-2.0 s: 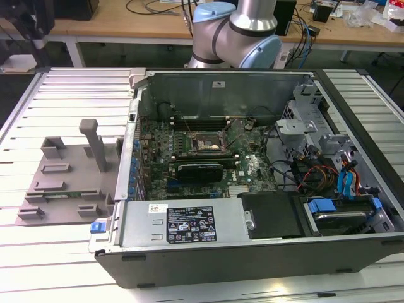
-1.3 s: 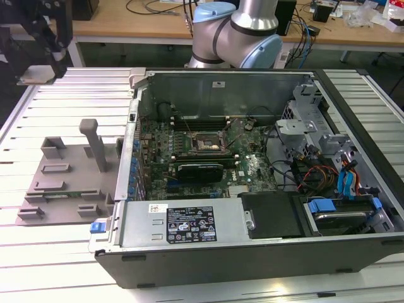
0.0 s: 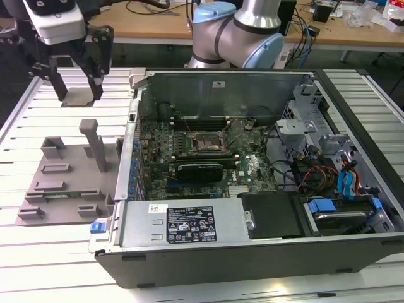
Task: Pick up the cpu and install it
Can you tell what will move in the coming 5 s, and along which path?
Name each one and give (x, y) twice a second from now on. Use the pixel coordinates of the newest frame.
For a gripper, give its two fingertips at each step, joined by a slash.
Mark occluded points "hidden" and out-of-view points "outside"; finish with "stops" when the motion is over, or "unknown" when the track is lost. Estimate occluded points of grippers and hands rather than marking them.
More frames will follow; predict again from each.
square silver CPU: (78, 97) (87, 102) (97, 105) (109, 108) (115, 109) (122, 110) (128, 112) (135, 113) (139, 113) (143, 113) (147, 113)
gripper: (100, 99)/(71, 100) (108, 104)/(80, 105) (119, 108)/(92, 109) (126, 109)/(99, 110) (131, 111)/(104, 112) (136, 112)/(109, 113) (144, 114)/(118, 115) (151, 115)/(125, 116) (155, 115)/(129, 116) (158, 115)/(131, 116) (163, 115)/(136, 116)

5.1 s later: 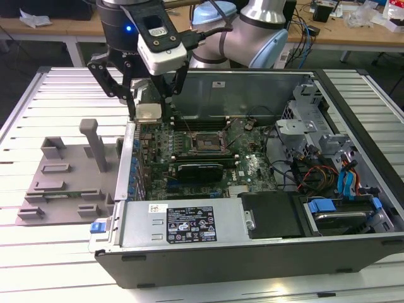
square silver CPU: (148, 113) (158, 114) (167, 114) (176, 113) (191, 112) (204, 111) (215, 110) (220, 110) stops
gripper: (164, 115)/(138, 116) (173, 115)/(147, 117) (183, 117)/(158, 118) (189, 115)/(164, 116) (204, 113)/(180, 114) (215, 113)/(192, 114) (225, 112)/(203, 112) (230, 111)/(209, 112) (236, 110)/(215, 110) (231, 108)/(211, 109) (226, 109)/(205, 109)

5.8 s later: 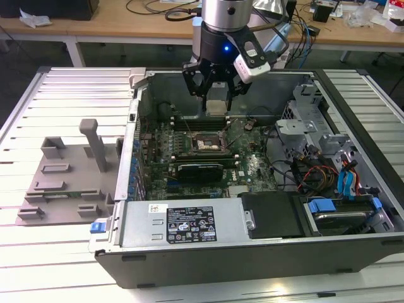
gripper: (226, 109)/(205, 109) (226, 109)/(205, 109) (226, 110)/(205, 109) (226, 111)/(206, 109) (226, 112)/(206, 109) (226, 113)/(206, 108) (226, 114)/(206, 108) (225, 115)/(207, 108) stops

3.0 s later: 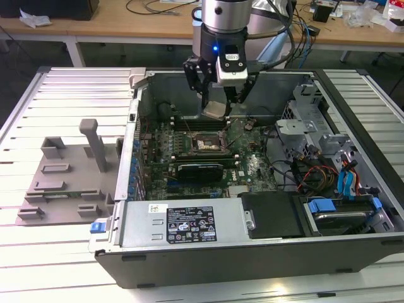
gripper: (226, 114)/(206, 108) (225, 115)/(207, 108) (225, 116)/(207, 108) (225, 116)/(207, 108) (224, 117)/(208, 108) (224, 118)/(208, 108) (223, 119)/(208, 108) (223, 119)/(209, 108) stops

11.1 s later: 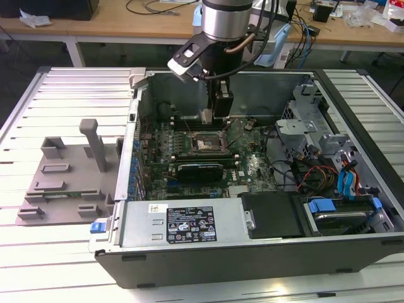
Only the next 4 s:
square silver CPU: (212, 116) (212, 119) (212, 122) (211, 123) (211, 125) (211, 128) (210, 129) stops
gripper: (216, 125)/(212, 112) (215, 128)/(212, 115) (215, 130)/(212, 116) (215, 132)/(211, 118) (215, 134)/(211, 120) (214, 136)/(211, 122) (214, 138)/(211, 124) stops

